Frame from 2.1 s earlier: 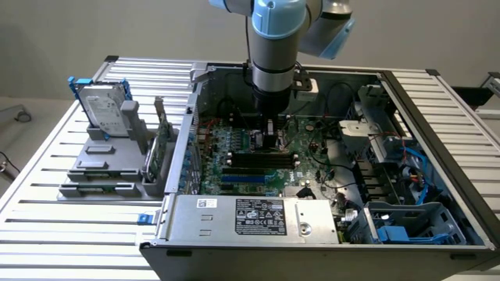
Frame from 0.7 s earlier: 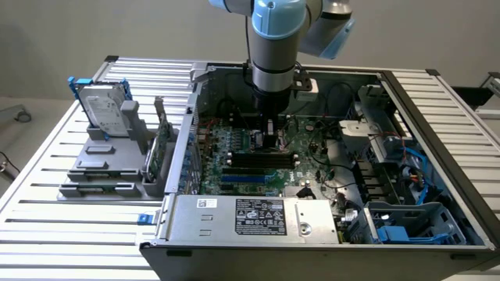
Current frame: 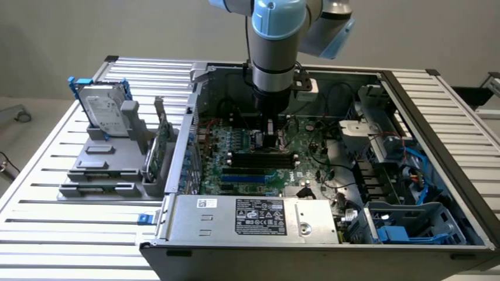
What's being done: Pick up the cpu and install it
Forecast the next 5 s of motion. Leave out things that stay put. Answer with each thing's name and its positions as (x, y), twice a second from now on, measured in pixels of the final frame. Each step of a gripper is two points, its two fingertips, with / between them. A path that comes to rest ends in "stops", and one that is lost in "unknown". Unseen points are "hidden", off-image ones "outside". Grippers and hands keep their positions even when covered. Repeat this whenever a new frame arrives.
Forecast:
gripper: (267, 148)/(266, 131) (267, 148)/(266, 131) (267, 148)/(266, 131) (267, 146)/(267, 129) (268, 144)/(267, 128) (268, 138)/(267, 128) (266, 129)/(266, 127) (259, 124)/(259, 124) (251, 119)/(251, 119) stops

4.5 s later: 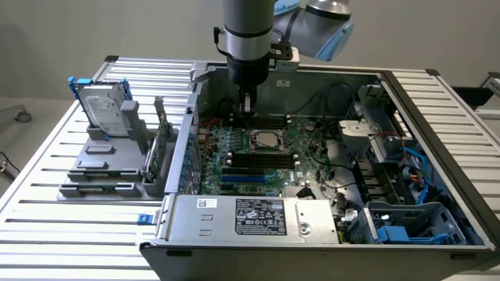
gripper: (248, 118)/(248, 118) (248, 118)/(248, 118) (248, 118)/(248, 118) (250, 119)/(250, 119) (259, 121)/(259, 121) (269, 122)/(269, 122) (280, 122)/(280, 122) (290, 122)/(290, 121) (300, 121)/(300, 121) (310, 120)/(310, 120) (318, 121)/(318, 121)

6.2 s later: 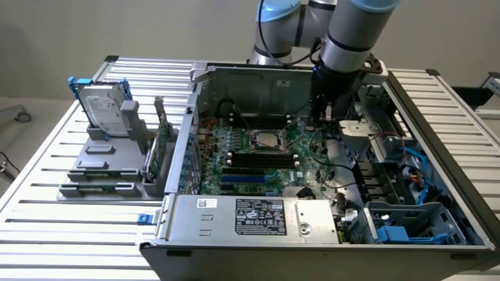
metal CPU socket load plate: (292, 133) (289, 131) (285, 130) (281, 130) (276, 133) (271, 136) (267, 139) stops
gripper: (312, 124)/(312, 124) (306, 123)/(306, 123) (299, 122)/(299, 122) (292, 121)/(292, 121) (285, 120)/(285, 120) (277, 120)/(277, 119) (269, 120)/(269, 119) (263, 121)/(263, 121) (259, 123)/(259, 123) (255, 126)/(255, 125) (253, 128)/(253, 128)

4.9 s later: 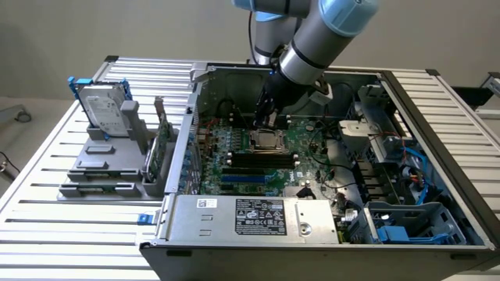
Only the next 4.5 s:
gripper: (253, 128)/(253, 127) (253, 131)/(253, 130) (253, 133)/(253, 133) (252, 135)/(252, 135) stops

